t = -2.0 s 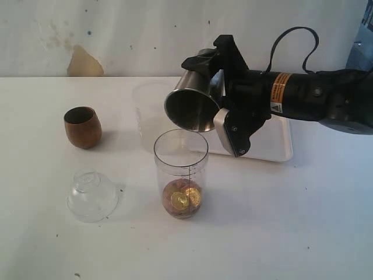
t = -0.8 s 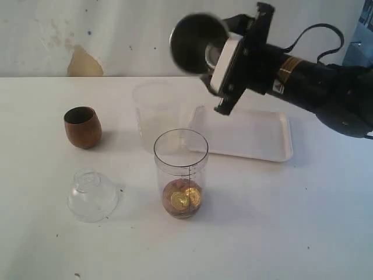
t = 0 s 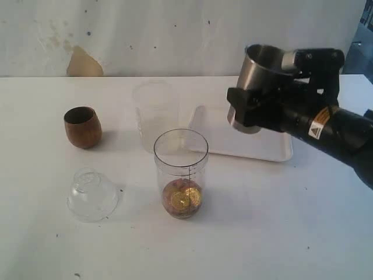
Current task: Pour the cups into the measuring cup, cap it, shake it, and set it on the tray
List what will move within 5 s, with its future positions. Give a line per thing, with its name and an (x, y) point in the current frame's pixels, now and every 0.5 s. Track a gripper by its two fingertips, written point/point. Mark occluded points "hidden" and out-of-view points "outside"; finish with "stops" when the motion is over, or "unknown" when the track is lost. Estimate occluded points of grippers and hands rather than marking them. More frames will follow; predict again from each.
stainless steel cup: (258, 89) (257, 124) (256, 160) (257, 165) stops
robot's right gripper: (228, 94)/(261, 90) (231, 147)/(262, 138) (230, 174)/(259, 158) (225, 173)/(259, 156) (222, 173)/(263, 152) (223, 163)/(266, 141) (232, 141)/(279, 123) (242, 110)/(296, 93) (252, 73)/(302, 59) (337, 51)/(342, 50) outside

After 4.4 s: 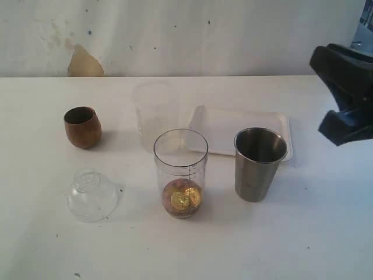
robot's left gripper: outside outside outside outside outside outside outside outside outside (72, 156)/(100, 167) (82, 165)/(110, 177)
robot's right gripper: (312, 52)/(322, 49) outside outside outside outside outside stops

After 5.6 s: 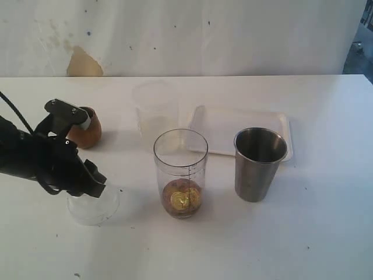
clear domed shaker lid: (93, 199) (71, 159) (131, 106) (173, 129) (181, 138) (181, 136) (181, 135) (183, 137) (184, 138) (182, 136) (180, 135)
robot's left gripper: (88, 174)/(106, 185) (66, 133)/(86, 143) (128, 65)/(149, 71) (167, 100)/(187, 108) (178, 106)/(197, 116) (178, 106)/(201, 121) (178, 71)/(193, 81) (186, 103)/(186, 103) (189, 110)/(189, 110) (185, 107)/(185, 108) (190, 92)/(190, 92)

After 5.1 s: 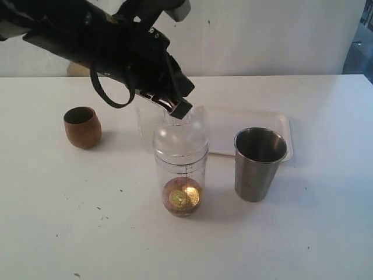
clear measuring shaker cup: (181, 174) (182, 175) (184, 175) (181, 174) (181, 174) (174, 178) (162, 176) (169, 179) (171, 177) (171, 176) (177, 175)
clear domed shaker lid: (180, 135) (182, 136) (183, 137) (181, 134) (181, 135) (177, 144) (160, 139) (170, 135) (173, 136) (170, 135) (177, 135)
robot's left gripper: (190, 89)/(190, 89) (190, 97)/(190, 97) (191, 107)/(191, 108) (186, 113)/(186, 113) (186, 114)/(186, 114) (169, 91)/(193, 128) (164, 64)/(199, 105) (136, 97)/(176, 130) (112, 150)/(152, 178) (144, 162)/(184, 202) (155, 166)/(194, 204)

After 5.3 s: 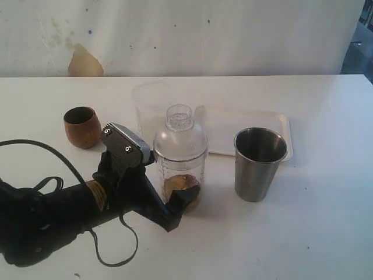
clear measuring shaker cup: (181, 175) (185, 174) (167, 143) (143, 105) (123, 75) (116, 73) (107, 59) (77, 40) (100, 41) (97, 42) (86, 42)
clear domed shaker lid: (181, 135) (184, 133) (163, 96) (135, 50) (111, 13) (106, 12) (100, 6) (80, 6) (116, 23) (119, 31) (118, 44)
robot's left gripper: (158, 158)/(198, 191) (174, 144)/(214, 175) (160, 86)/(202, 107) (145, 62)/(187, 87) (128, 57)/(170, 75) (112, 49)/(156, 62) (99, 35)/(144, 50) (69, 13)/(109, 45) (105, 22)/(128, 60) (95, 17)/(112, 56) (98, 16)/(99, 57)

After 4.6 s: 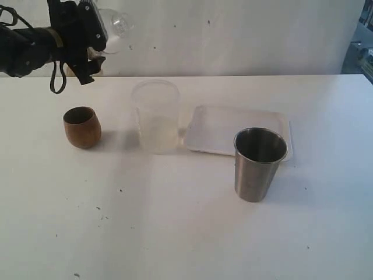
clear measuring shaker cup: (90, 42) (85, 42) (85, 32) (96, 29) (106, 26) (111, 23) (114, 20) (118, 18) (121, 21) (121, 21) (126, 19)
clear domed shaker lid: (112, 31) (120, 47) (122, 43) (128, 47) (134, 50) (137, 50) (138, 48) (142, 47) (143, 52) stops
robot's left gripper: (90, 16)/(105, 56) (102, 18)/(101, 59) (110, 14)/(105, 54) (121, 17)/(115, 55) (132, 14)/(115, 46) (135, 11)/(116, 40) (136, 8)/(117, 37) (142, 5)/(122, 33) (145, 11)/(124, 39) (146, 11)/(124, 38) (149, 11)/(123, 31)

